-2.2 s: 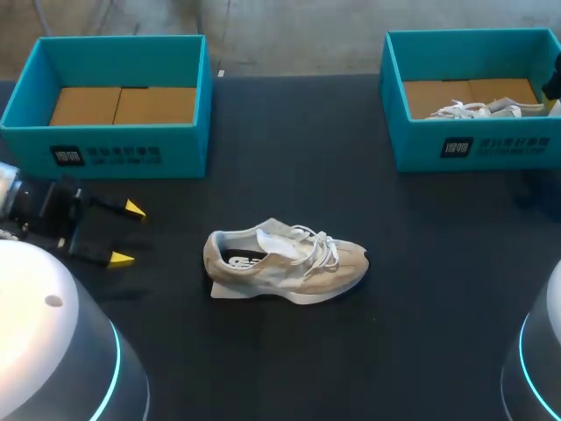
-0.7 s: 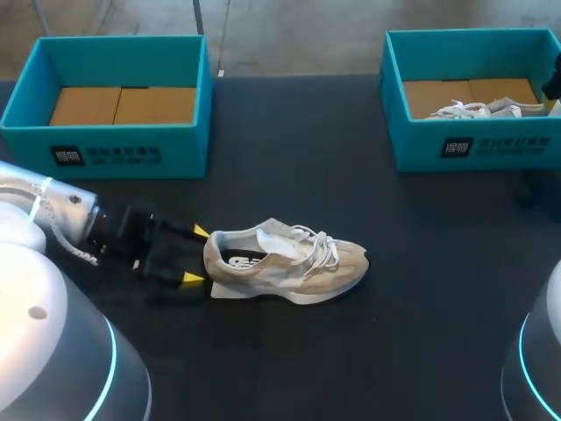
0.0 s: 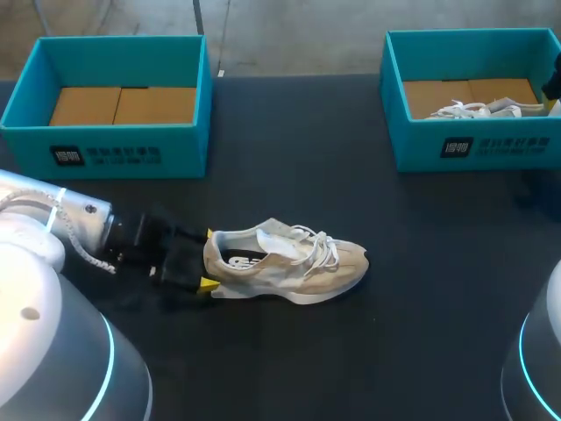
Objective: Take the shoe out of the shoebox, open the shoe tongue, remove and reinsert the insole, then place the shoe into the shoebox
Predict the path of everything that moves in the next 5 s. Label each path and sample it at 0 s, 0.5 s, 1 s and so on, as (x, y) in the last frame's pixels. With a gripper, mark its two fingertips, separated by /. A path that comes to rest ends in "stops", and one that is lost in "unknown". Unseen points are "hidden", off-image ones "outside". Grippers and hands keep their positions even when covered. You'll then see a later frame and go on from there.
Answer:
robot's left gripper: (222, 248)/(218, 284) (228, 248)/(224, 284) (232, 253)/(227, 287) stops
robot's right gripper: (548, 110)/outside (548, 110)/outside (548, 110)/outside (548, 110)/outside (548, 110)/outside (505, 108)/(552, 105) (463, 120)/(513, 117) (421, 148)/(470, 143) (416, 147)/(465, 142) (396, 158)/(446, 157) (346, 175)/(397, 176)

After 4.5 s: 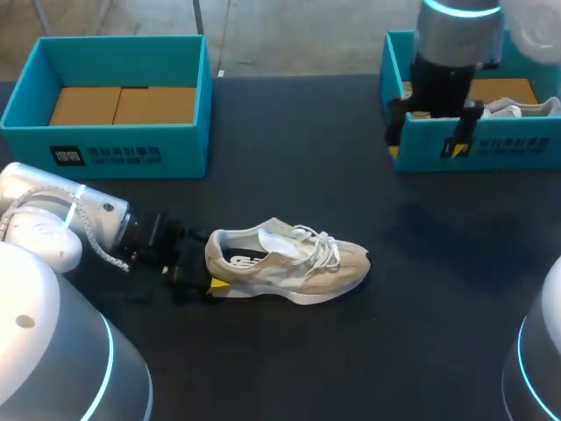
robot's right gripper: (396, 158)/(446, 157) (346, 175)/(397, 176) (315, 201)/(365, 199) (290, 224)/(339, 214) (267, 237)/(316, 225) (256, 246)/(302, 235) (260, 253)/(303, 240) (281, 251)/(308, 241) (295, 245)/(306, 241) (312, 242)/(318, 240) (331, 245)/(332, 244)

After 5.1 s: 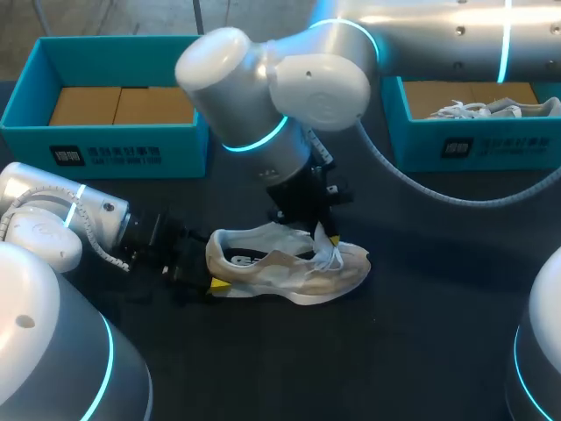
robot's right gripper: (334, 247)/(336, 247) (345, 260)/(349, 259) (351, 271)/(368, 270) (346, 259)/(382, 257) (337, 232)/(380, 228) (309, 202)/(353, 189) (287, 200)/(302, 189) (272, 212)/(272, 212) (259, 230)/(259, 230) (254, 241)/(254, 241) (251, 240)/(251, 240)

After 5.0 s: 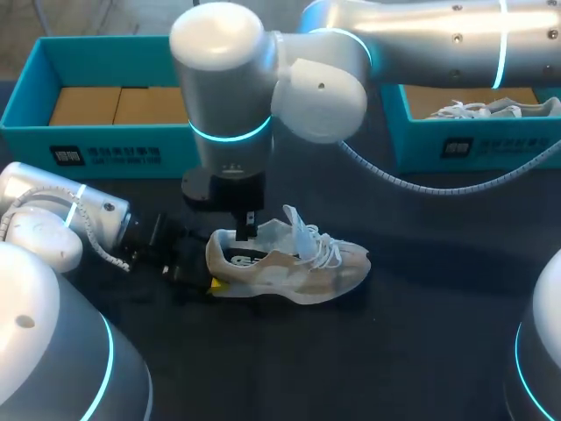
black insole with white logo: (288, 265) (288, 265) (288, 265) (288, 265) (288, 265) (288, 266) (288, 267) (286, 267) (285, 265) (286, 261) (281, 256)
robot's right gripper: (251, 240)/(251, 240) (257, 249)/(257, 249) (269, 251)/(269, 251) (274, 256)/(274, 256) (274, 268)/(276, 250) (272, 274)/(273, 256) (273, 272)/(274, 264) (272, 271)/(272, 270) (264, 259)/(264, 259) (273, 250)/(273, 250) (280, 237)/(280, 236)

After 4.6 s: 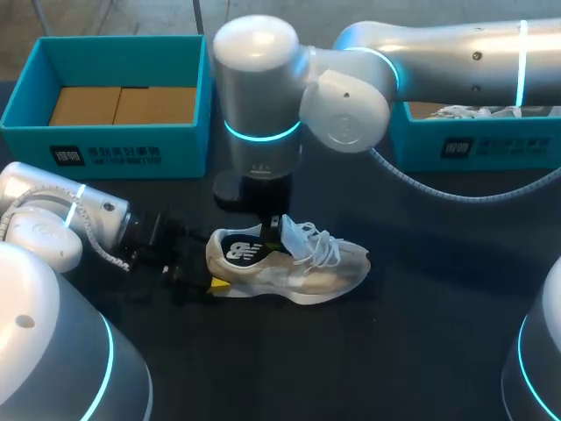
black insole with white logo: (286, 261) (280, 255) (273, 250) (267, 247) (261, 245) (260, 244) (259, 244) (259, 245) (258, 244) (251, 237) (238, 214)
robot's right gripper: (274, 248)/(274, 247) (279, 234)/(279, 233) (267, 229)/(267, 229) (249, 232)/(249, 232) (245, 227)/(245, 227) (244, 232)/(244, 225) (235, 239)/(235, 231) (233, 242)/(234, 235) (232, 245)/(232, 240) (225, 234)/(225, 234) (216, 200)/(216, 199)

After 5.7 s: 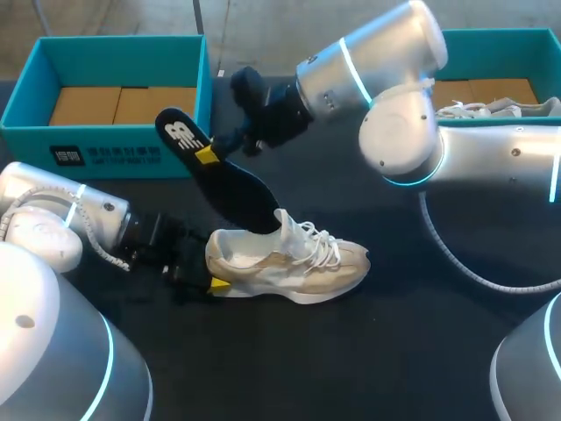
black insole with white logo: (224, 176) (222, 178) (216, 140) (226, 101) (258, 75) (298, 56) (322, 56) (324, 59) (348, 46) (374, 48) (388, 52)
robot's right gripper: (199, 161)/(199, 160) (197, 164)/(198, 164) (191, 130)/(191, 130) (205, 80)/(206, 80) (245, 37)/(246, 37) (287, 20)/(287, 20) (310, 29)/(310, 29) (310, 32)/(311, 32) (332, 19)/(333, 19) (366, 5)/(366, 5) (370, 36)/(370, 36)

